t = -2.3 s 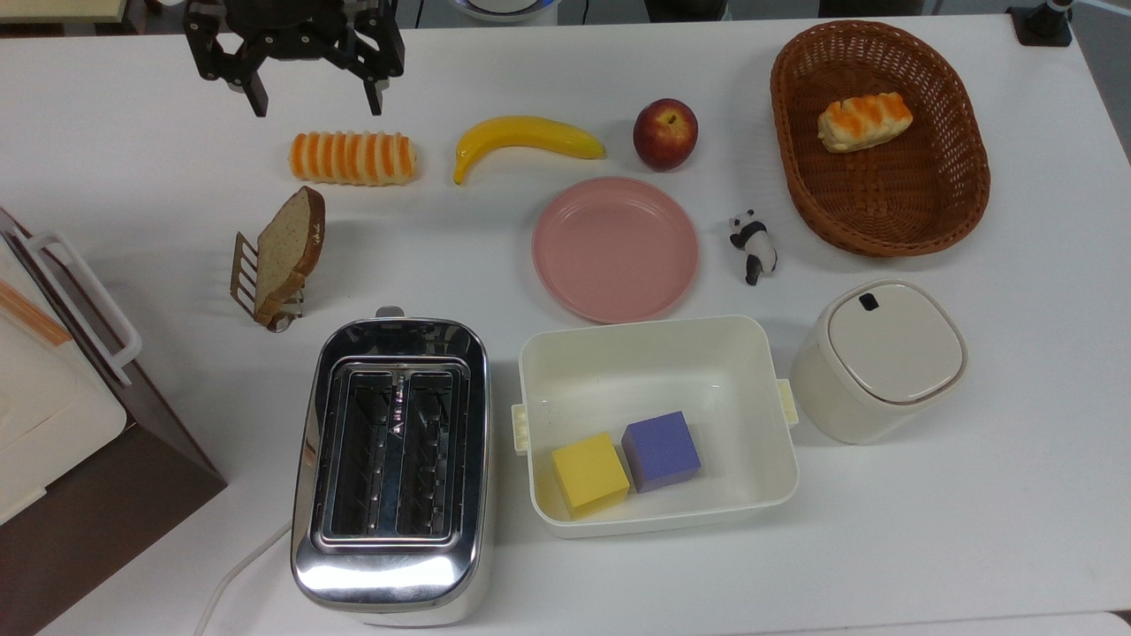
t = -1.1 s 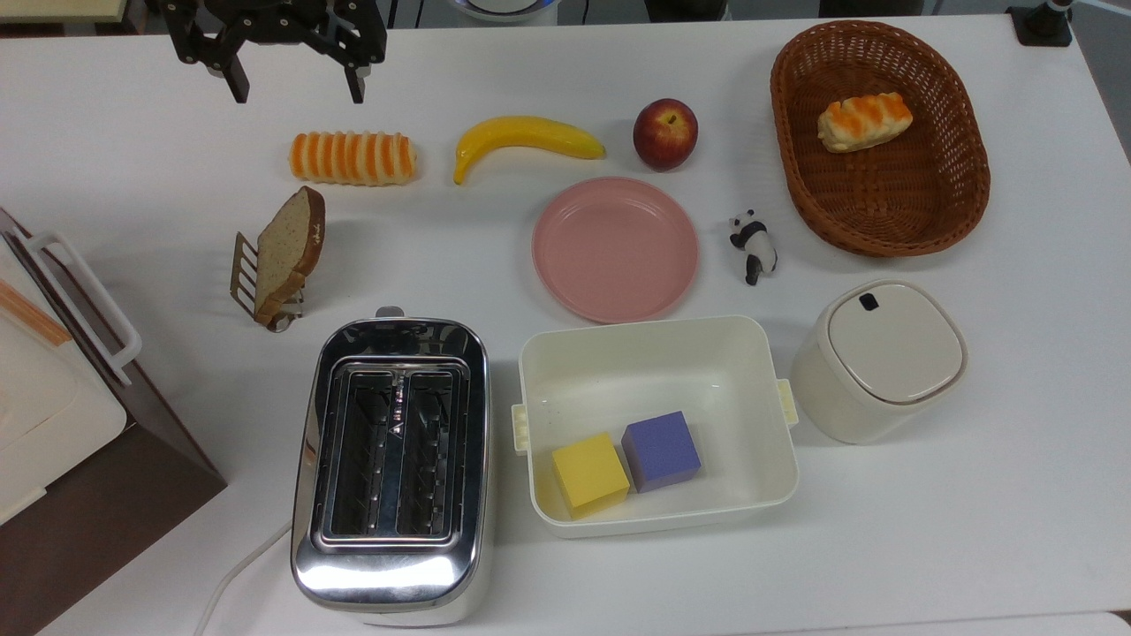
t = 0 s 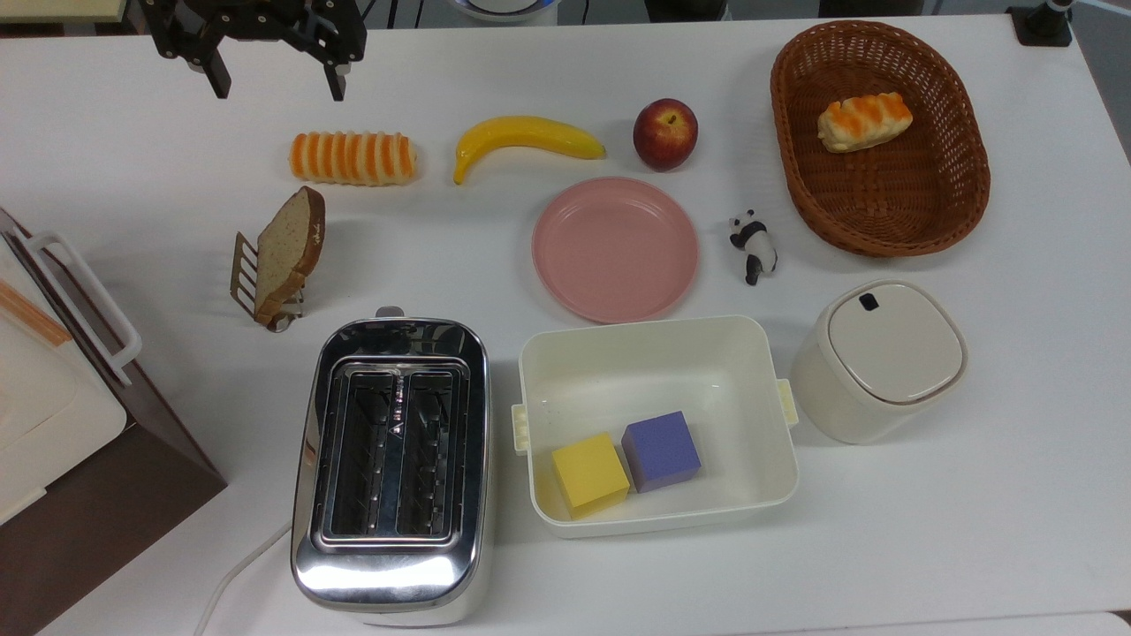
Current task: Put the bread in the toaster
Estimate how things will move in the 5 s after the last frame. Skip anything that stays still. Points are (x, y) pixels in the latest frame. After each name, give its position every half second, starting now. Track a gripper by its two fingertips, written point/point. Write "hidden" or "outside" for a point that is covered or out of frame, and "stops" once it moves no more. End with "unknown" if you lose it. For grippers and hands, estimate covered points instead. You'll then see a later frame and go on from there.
gripper: (229, 90)/(336, 93) (229, 90)/(335, 93) (229, 90)/(336, 93) (229, 90)/(336, 93) (229, 90)/(335, 93) (227, 89)/(333, 93) (217, 70)/(325, 74) (215, 49)/(319, 55) (214, 96)/(311, 101) (236, 138)/(327, 141) (255, 189)/(342, 188)

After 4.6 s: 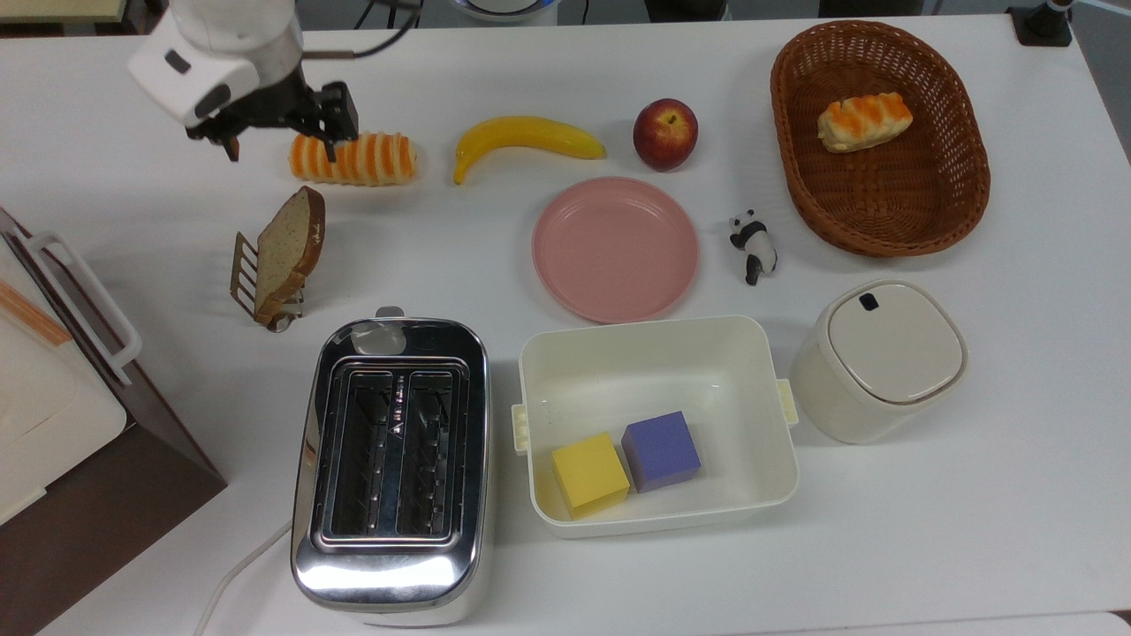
slice of bread: (290, 256) (290, 256) (290, 256) (291, 261) (278, 257) (248, 243) (237, 240) (266, 274) (286, 331) (304, 371) (347, 399)
gripper: (241, 153)/(330, 154) (260, 199)/(345, 198) (295, 221)/(332, 220) (308, 221)/(317, 221) (290, 216)/(300, 216) (257, 196)/(267, 196) (237, 177)/(248, 177) (273, 212)/(284, 213) (298, 254)/(310, 254) (317, 294)/(329, 293) (357, 327)/(367, 327)

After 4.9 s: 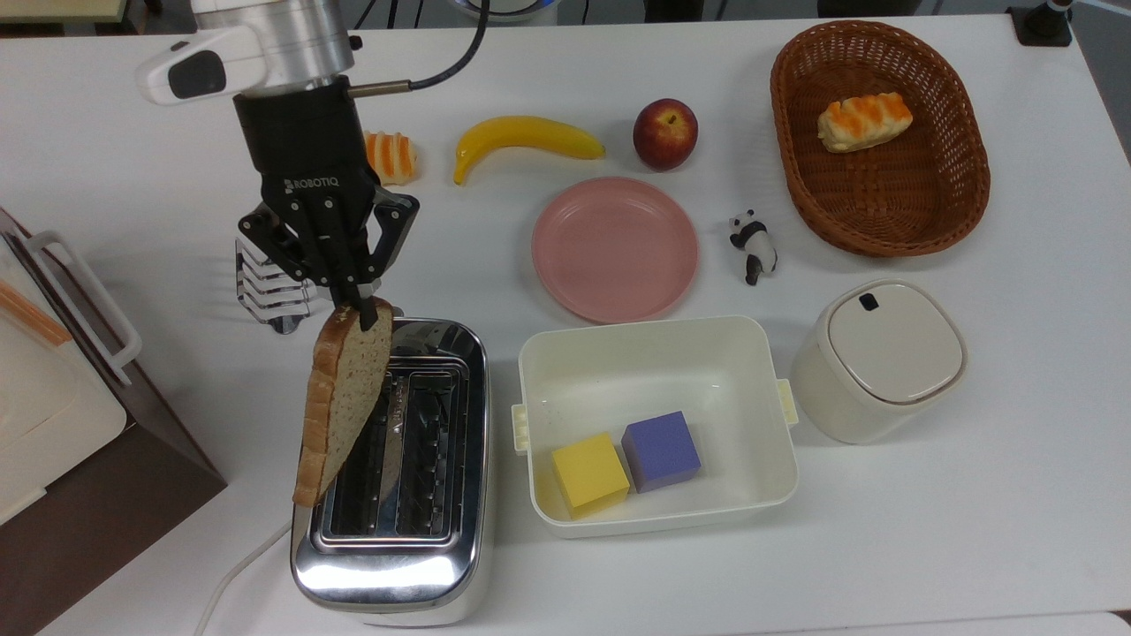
slice of bread: (345, 397) (357, 403) (356, 400) (356, 397) (362, 396) (359, 396) (349, 401) (360, 435) (374, 454) stops
gripper: (353, 326)/(363, 326) (366, 332)/(376, 332) (384, 333)/(394, 333) (377, 330)/(387, 329) (385, 329)/(394, 328) (379, 329)/(388, 328) (345, 333)/(354, 333) (352, 337)/(386, 334) (309, 319)/(406, 312) (299, 256)/(401, 242) (294, 139)/(397, 126)

